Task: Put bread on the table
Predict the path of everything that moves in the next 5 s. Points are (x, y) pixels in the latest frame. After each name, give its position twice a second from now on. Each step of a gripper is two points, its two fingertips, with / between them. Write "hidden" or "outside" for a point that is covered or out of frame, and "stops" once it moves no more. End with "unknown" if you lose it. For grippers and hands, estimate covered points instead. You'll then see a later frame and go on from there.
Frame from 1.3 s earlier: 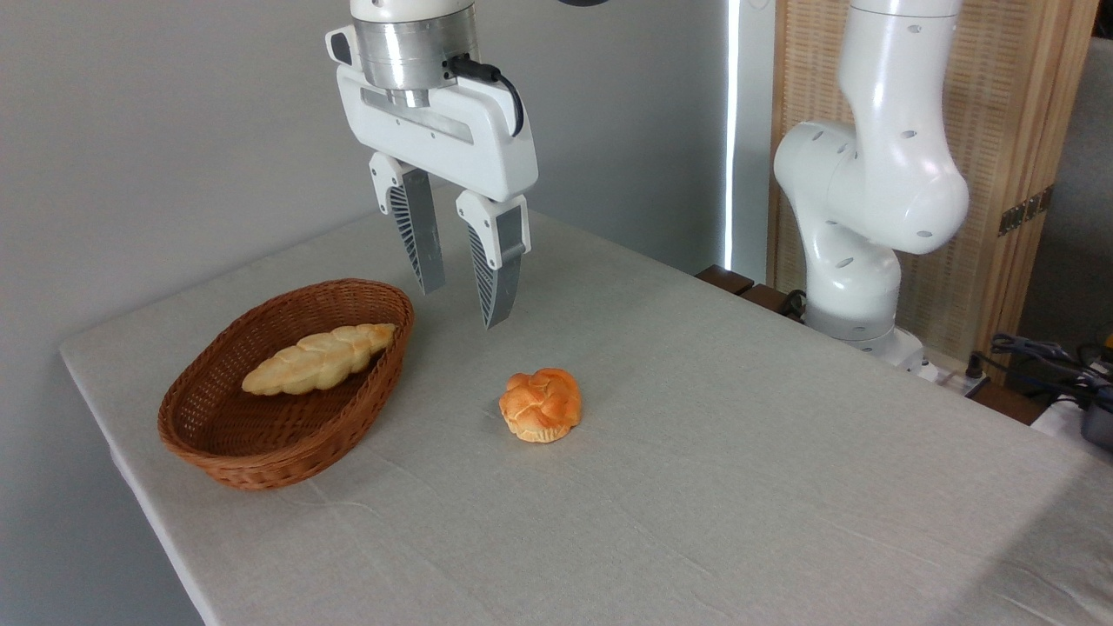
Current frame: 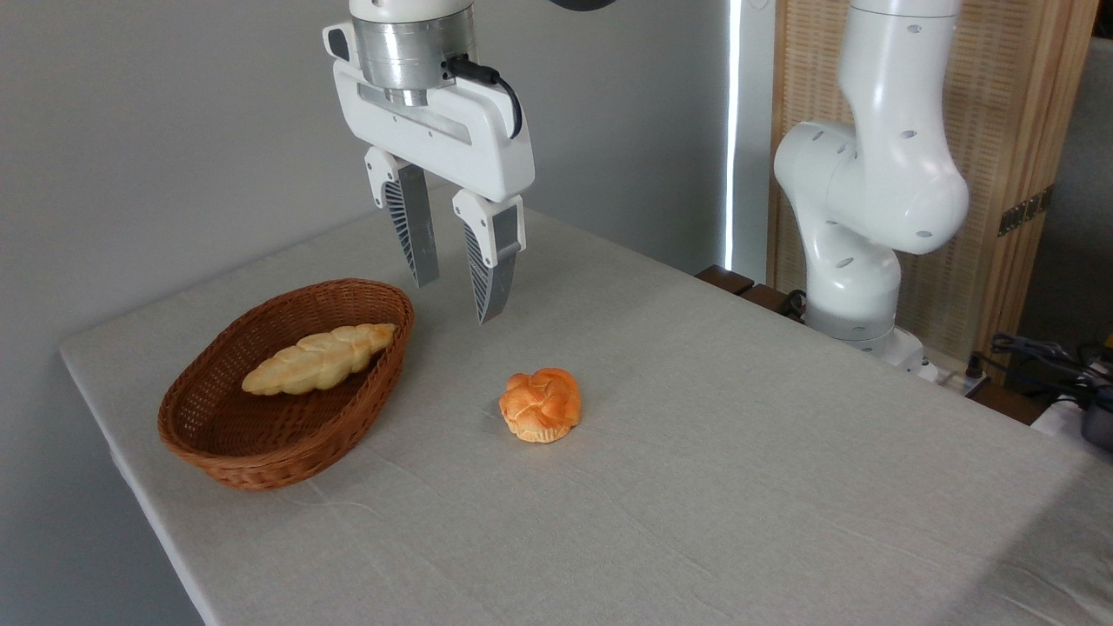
robot gripper: (430, 283)/(490, 320) (430, 283)/(490, 320) (430, 283)/(490, 320) (430, 283)/(490, 320) (430, 283)/(490, 320) (430, 283)/(490, 320) (430, 283)/(490, 320) (430, 283)/(490, 320) (427, 282)/(486, 319) (371, 292)/(423, 331) (303, 304)/(344, 346)

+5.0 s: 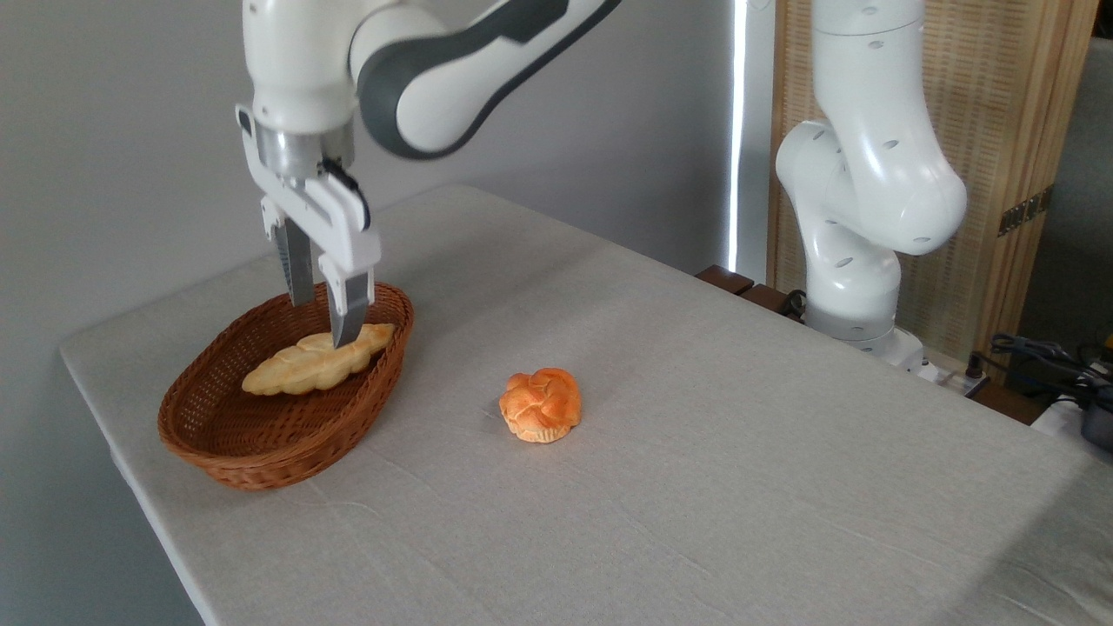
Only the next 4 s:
long braided bread: (317, 360) (317, 361) (317, 363) (315, 363) (301, 352) (299, 326) (393, 420) (454, 494) (459, 500)
robot gripper: (303, 304)/(344, 346) (308, 322)/(344, 361) (313, 339)/(343, 375) (318, 352)/(341, 384) (304, 340)/(327, 370) (301, 310)/(329, 340) (384, 399)/(429, 432) (422, 456)/(489, 488) (353, 371)/(416, 410)

